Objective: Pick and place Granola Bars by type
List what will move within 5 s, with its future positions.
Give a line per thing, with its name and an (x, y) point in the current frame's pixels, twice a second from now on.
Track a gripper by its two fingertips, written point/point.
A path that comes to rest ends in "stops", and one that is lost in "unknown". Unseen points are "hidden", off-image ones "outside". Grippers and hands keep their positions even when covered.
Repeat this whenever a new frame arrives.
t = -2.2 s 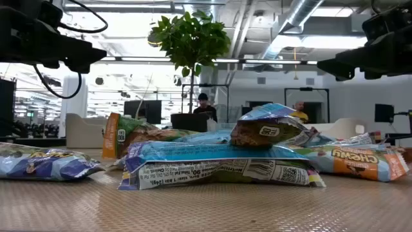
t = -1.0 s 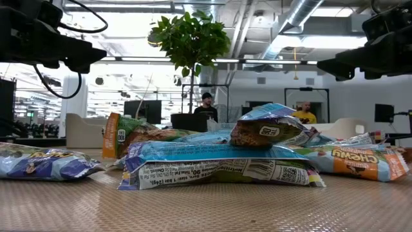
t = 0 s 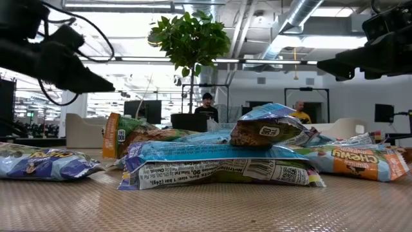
blue granola bar with red ends: hidden hidden hidden hidden hidden hidden (226, 73) (242, 83) hidden hidden hidden
robot's left gripper: (115, 89)/(113, 87) (143, 88)/(130, 91) (174, 121)/(158, 130) (172, 148)/(157, 161) (164, 158)/(158, 162) (184, 135)/(183, 136) (223, 78)/(223, 79) (240, 88)/(241, 89) (242, 100)/(244, 102) (242, 98)/(248, 106) (249, 94)/(254, 104)

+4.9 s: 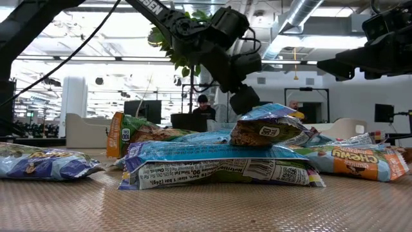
blue granola bar with red ends: (270, 140) (270, 140) (270, 140) (270, 140) (267, 136) (262, 128) (256, 120) (252, 111) (247, 103) (245, 98) hidden
robot's left gripper: (245, 96)/(251, 105) (265, 86)/(265, 96) (258, 102)/(242, 108) (258, 122)/(245, 133) (266, 148)/(253, 163) (266, 156)/(260, 162) (256, 135)/(254, 137) (240, 97)/(239, 99) (238, 92)/(239, 94) (240, 106)/(241, 110) (247, 101)/(250, 112)

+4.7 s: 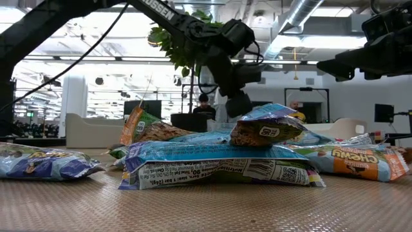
blue granola bar with red ends: (305, 139) (305, 139) (305, 139) (305, 139) (307, 140) (311, 140) (314, 138) (313, 134) (305, 114) (274, 89) (241, 79)
robot's left gripper: (242, 104)/(244, 112) (253, 97)/(256, 108) (269, 76)/(272, 85) (285, 79)/(292, 81) (305, 123)/(314, 133) (302, 143)/(310, 154) (306, 149)/(308, 152) (305, 141)/(307, 144) (303, 124)/(305, 127) (271, 90)/(272, 92) (234, 84)/(234, 85)

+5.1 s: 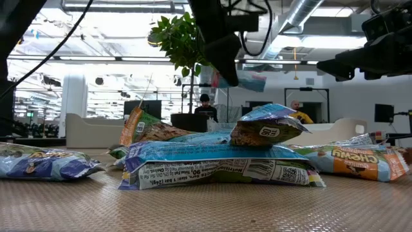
blue granola bar with red ends: (239, 80) (243, 94) hidden hidden hidden hidden hidden hidden hidden hidden hidden
orange and green granola bar: (158, 133) (158, 133) (158, 133) (158, 133) (158, 133) (158, 133) (158, 133) (158, 133) (165, 130) stops
robot's left gripper: (235, 86)/(236, 87) (241, 97)/(242, 99) (241, 107)/(244, 113) (244, 100)/(248, 111) (265, 95)/(267, 109) (300, 101)/(288, 115) (306, 118)/(292, 137) (303, 134)/(288, 153) (306, 151)/(294, 165) (302, 163)/(297, 170) (301, 158)/(300, 160)

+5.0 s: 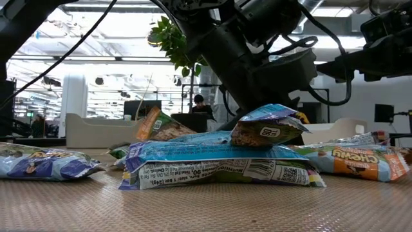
blue and silver granola bar: (341, 143) (305, 124) (273, 110) (255, 111) (245, 111) hidden hidden hidden hidden hidden hidden
robot's left gripper: (301, 158)/(300, 160) (286, 118)/(286, 119) (252, 104)/(252, 105) (233, 105)/(233, 106) (235, 101)/(237, 106) (246, 94)/(249, 103) (220, 84)/(212, 88) (138, 90)/(109, 88) (50, 111)/outside (44, 163)/outside (49, 172)/outside

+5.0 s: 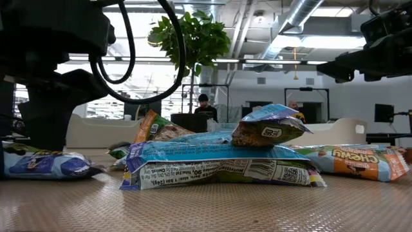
purple Chewy granola bar: (40, 162) (40, 162) (41, 160) (108, 101) (122, 82) (105, 92) hidden hidden hidden hidden hidden
robot's left gripper: (49, 172)/outside (42, 174)/outside (35, 171)/(25, 173) (122, 92)/(121, 91) (129, 86)/(129, 87) (106, 94)/(106, 95) (101, 100)/(103, 108) (119, 100)/(121, 106) (143, 73)/(134, 64) (153, 86)/(134, 71) (182, 104)/(159, 95)

